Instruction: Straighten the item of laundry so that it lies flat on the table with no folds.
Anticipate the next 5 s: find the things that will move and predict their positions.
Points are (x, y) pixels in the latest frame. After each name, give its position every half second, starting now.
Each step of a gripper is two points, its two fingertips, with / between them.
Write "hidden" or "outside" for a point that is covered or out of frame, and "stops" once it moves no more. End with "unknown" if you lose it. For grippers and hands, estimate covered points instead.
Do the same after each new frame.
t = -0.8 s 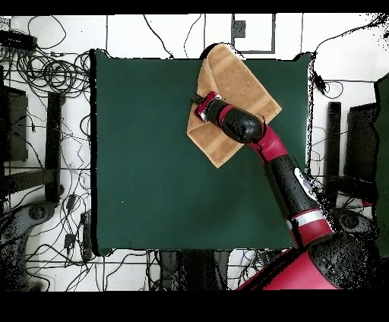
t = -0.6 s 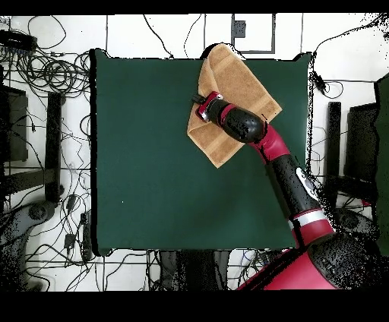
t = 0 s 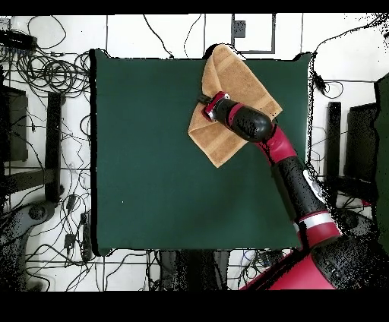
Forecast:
gripper: (205, 99)/(205, 99) (218, 95)/(218, 95) (224, 95)/(224, 95) (223, 104)/(223, 104) (222, 111)/(222, 111) (223, 112)/(223, 112) (225, 112)/(225, 112) (229, 112)/(229, 112) (226, 109)/(226, 109) (221, 107)/(221, 107) (209, 107)/(209, 107)

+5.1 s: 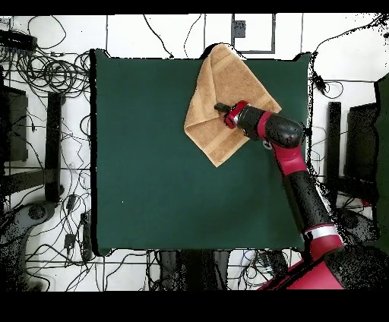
tan towel: (229, 105) (226, 104) (225, 104) (224, 103) (222, 103) stops
gripper: (223, 107)/(223, 107) (212, 107)/(212, 107) (198, 106)/(198, 106) (194, 103)/(194, 103) (188, 95)/(188, 95) (174, 85)/(174, 85) (171, 66)/(171, 66) (182, 62)/(182, 62) (207, 88)/(207, 88) (231, 113)/(231, 113) (251, 118)/(251, 118)

